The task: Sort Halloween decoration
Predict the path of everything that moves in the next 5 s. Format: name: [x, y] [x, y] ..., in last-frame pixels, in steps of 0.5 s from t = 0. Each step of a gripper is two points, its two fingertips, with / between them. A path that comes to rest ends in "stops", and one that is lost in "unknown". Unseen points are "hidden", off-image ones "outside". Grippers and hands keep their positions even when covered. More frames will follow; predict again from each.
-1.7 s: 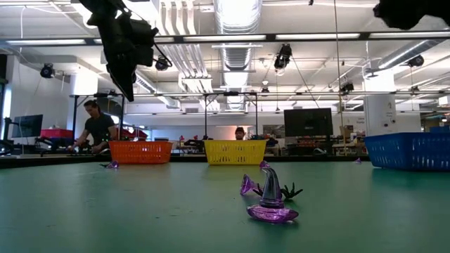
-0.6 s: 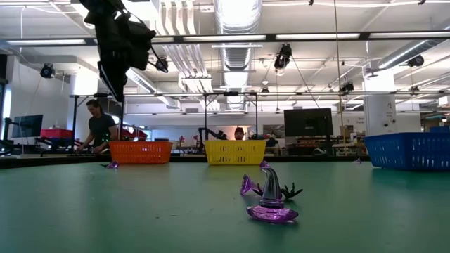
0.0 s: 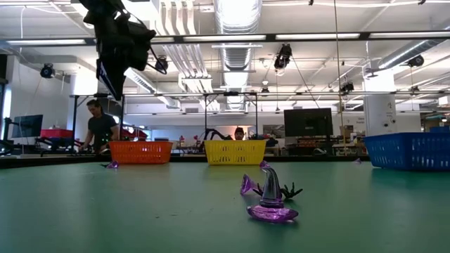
robot's left gripper: [118, 99]/[119, 96] [118, 99]/[119, 96] [119, 99]/[120, 96] [119, 99]/[120, 96] [119, 99]/[120, 96] [119, 99]/[120, 96] [121, 99]/[122, 96] [134, 99]/[135, 96] [138, 102]/[138, 100] [142, 106]/[142, 104] [123, 108]/[123, 103]
robot's right gripper: outside outside outside outside outside [316, 121]/[316, 122] [255, 110]/[255, 110] [250, 131]/[251, 131] [241, 126]/[243, 127] [238, 122]/[245, 124] [238, 118]/[246, 121]

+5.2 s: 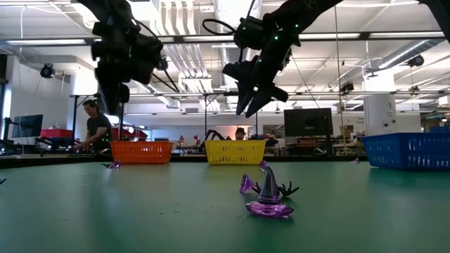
purple witch hat: [115, 164] [115, 164] [115, 164] [115, 164] [115, 164] [114, 164] [112, 163] [117, 157] [139, 135] [141, 129] hidden
robot's left gripper: [112, 114]/[111, 108] [120, 133]/[119, 129] [120, 150]/[121, 148] [121, 156]/[122, 155] [116, 168]/[117, 167] [113, 171]/[114, 172] [115, 169]/[115, 169] [119, 162]/[119, 162] [151, 133]/[151, 133] [142, 130]/[142, 130] [139, 139]/[140, 139]
robot's right gripper: [239, 115]/[246, 117] [248, 104]/[255, 107] [255, 102]/[261, 104] stops

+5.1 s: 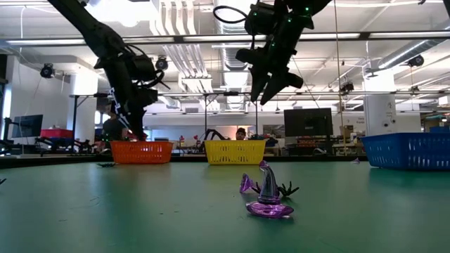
robot's left gripper: [141, 137]/[142, 137] [148, 120]/[150, 120] [142, 102]/[143, 100] [116, 107]/[117, 104] [113, 112]/[113, 106] [96, 104]/[90, 95] [48, 96]/[41, 82] outside outside outside outside
robot's right gripper: [253, 101]/[261, 104] [253, 99]/[261, 103] [259, 98]/[267, 102] [258, 96]/[267, 101] [258, 96]/[267, 101] [262, 97]/[269, 101] [270, 99]/[277, 103] [269, 99]/[277, 103] [270, 100]/[278, 103] [285, 102]/[292, 105] [285, 102]/[291, 104]

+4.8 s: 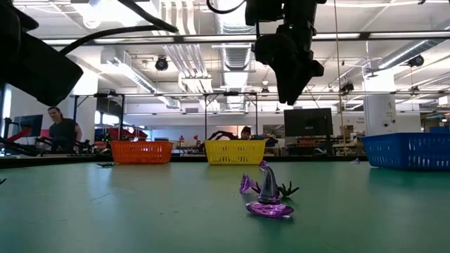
small white skull: hidden hidden hidden hidden hidden [165, 56] [176, 54] [185, 53] [189, 53] stops
robot's left gripper: outside outside outside outside [113, 81]/[113, 81] [160, 59]/[160, 59] [171, 63]/[171, 63] [185, 56]/[185, 56] [187, 55]/[187, 55] [191, 51]/[191, 51] [191, 52]/[191, 52]
robot's right gripper: [285, 102]/[291, 104] [284, 102]/[290, 104] [285, 99]/[291, 103] [285, 92]/[288, 99] [256, 75]/[259, 85] [202, 37]/[204, 48] [190, 32]/[193, 44] [190, 36]/[194, 47] [194, 44]/[199, 54] [195, 48]/[199, 54] [198, 52]/[198, 52]

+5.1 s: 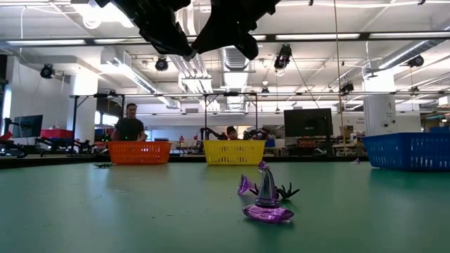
small white skull: [191, 53] [192, 55] [193, 57] [218, 76] [270, 99] [310, 98] [348, 85] [377, 102] [405, 119] hidden hidden
robot's left gripper: [191, 52]/[191, 52] [193, 55]/[192, 53] [194, 57]/[191, 51] [188, 55]/[185, 50] [178, 63]/[174, 59] [170, 69]/[165, 65] [167, 71]/[162, 67] [167, 72]/[161, 68] [167, 73]/[162, 69] [169, 76]/[166, 75] [183, 80]/[181, 79]
robot's right gripper: [198, 52]/[198, 52] [199, 53]/[199, 54] [200, 55]/[200, 56] [217, 70]/[217, 70] [277, 97]/[277, 97] [312, 93]/[312, 93] [355, 74]/[355, 74] [402, 94]/[402, 93] [411, 112]/[411, 112] [408, 116]/[415, 114] [380, 98]/[388, 98]

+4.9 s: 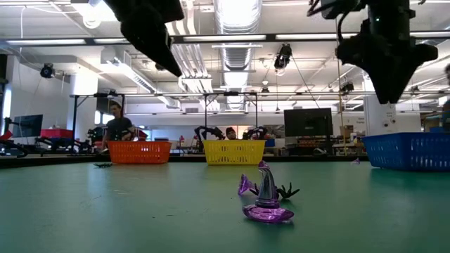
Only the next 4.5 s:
robot's left gripper: [180, 75]/[178, 74] [207, 97]/[205, 99] [239, 117]/[238, 118] [249, 140]/[248, 142] [253, 140]/[255, 140] [254, 155]/[257, 155] [260, 153]/[265, 152] [262, 167]/[267, 167] [259, 168]/[260, 169] [257, 165]/[257, 165]
robot's right gripper: [388, 103]/[397, 102] [349, 76]/[356, 77] [344, 58]/[349, 59] [349, 55]/[352, 56] stops

